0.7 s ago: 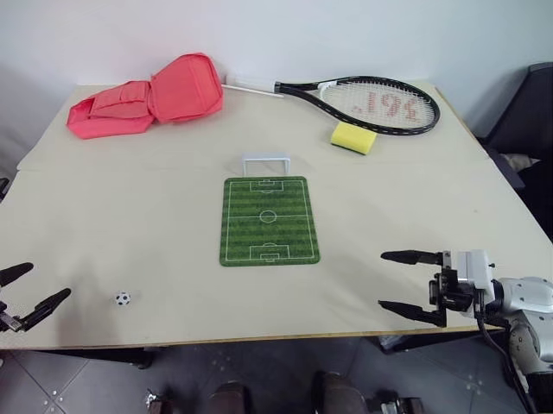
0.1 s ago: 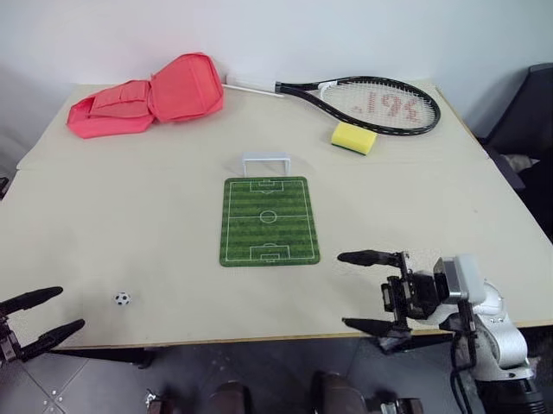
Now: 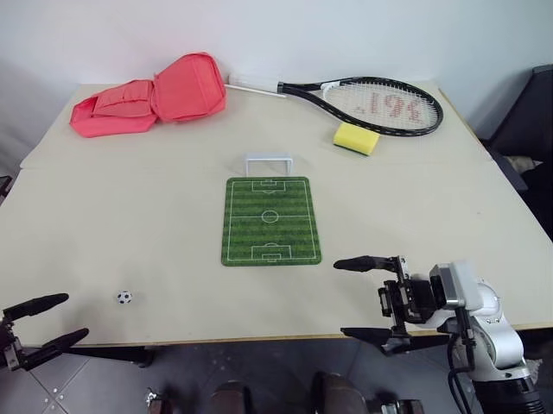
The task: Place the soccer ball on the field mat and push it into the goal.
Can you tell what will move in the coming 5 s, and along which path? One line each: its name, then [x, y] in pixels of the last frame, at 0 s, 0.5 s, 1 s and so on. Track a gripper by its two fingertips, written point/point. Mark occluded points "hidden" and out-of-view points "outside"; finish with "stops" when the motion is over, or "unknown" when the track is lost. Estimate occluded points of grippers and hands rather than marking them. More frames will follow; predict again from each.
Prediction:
small soccer ball: [123, 298] [126, 296] [145, 284] [223, 243] [274, 248] [276, 250] [278, 252] [279, 254] [279, 254] [279, 254] hidden
left gripper: [68, 296]/[89, 330] [108, 289]/[121, 310] [156, 273]/[163, 285] [234, 235]/[238, 250] [284, 241]/[288, 254] [266, 240]/[269, 257] [247, 239]/[251, 260] [237, 247]/[241, 269] [262, 292]/[264, 299] [292, 256]/[294, 261] [284, 227]/[285, 231]
right gripper: [334, 265]/[340, 329] [338, 266]/[342, 328] [349, 264]/[350, 323] [385, 257]/[379, 310] [402, 268]/[391, 317] [394, 266]/[383, 314] [387, 263]/[375, 312] [387, 257]/[373, 305] [416, 237]/[393, 279] [418, 250]/[396, 292] [422, 242]/[391, 277]

